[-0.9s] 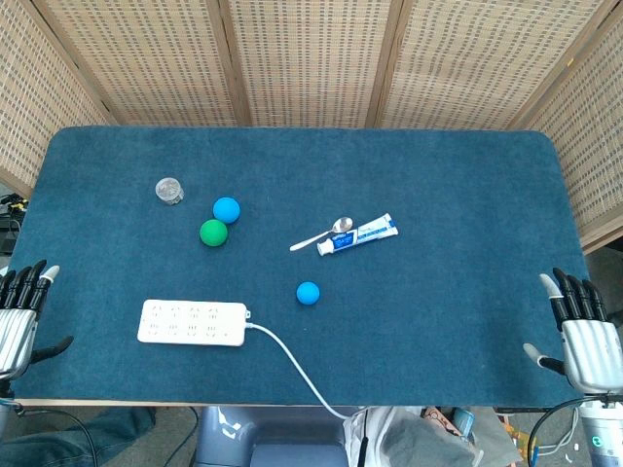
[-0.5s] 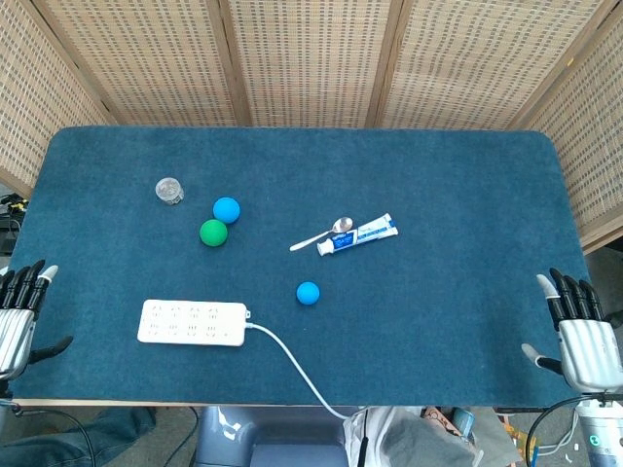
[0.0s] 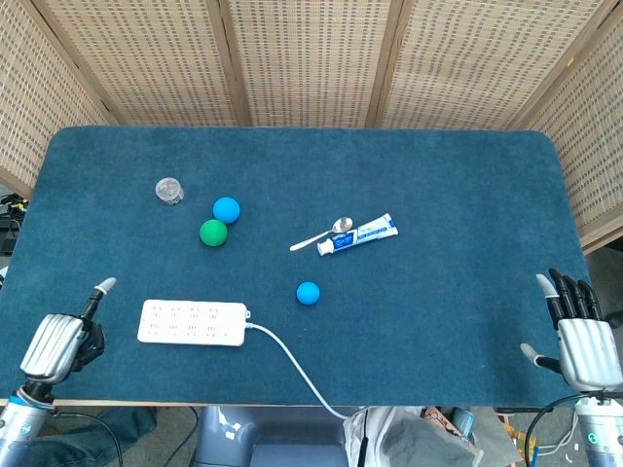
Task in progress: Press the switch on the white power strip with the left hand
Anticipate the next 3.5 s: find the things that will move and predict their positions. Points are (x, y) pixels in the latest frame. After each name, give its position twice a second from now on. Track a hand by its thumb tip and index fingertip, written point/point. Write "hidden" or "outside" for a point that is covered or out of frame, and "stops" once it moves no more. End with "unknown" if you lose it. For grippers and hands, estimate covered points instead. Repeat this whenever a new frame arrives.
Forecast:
left robot hand: (98, 342)/(113, 280) (169, 350)/(194, 315) (201, 348)/(224, 318) (206, 354)/(228, 325) (206, 353)/(227, 324) (194, 336)/(216, 306) (100, 321)/(117, 269) (86, 346)/(72, 274)
right robot hand: (523, 346)/(538, 276) (527, 344)/(543, 275) (531, 342)/(550, 272) (532, 342)/(552, 272) (533, 342)/(553, 272) (531, 342)/(550, 272) stops

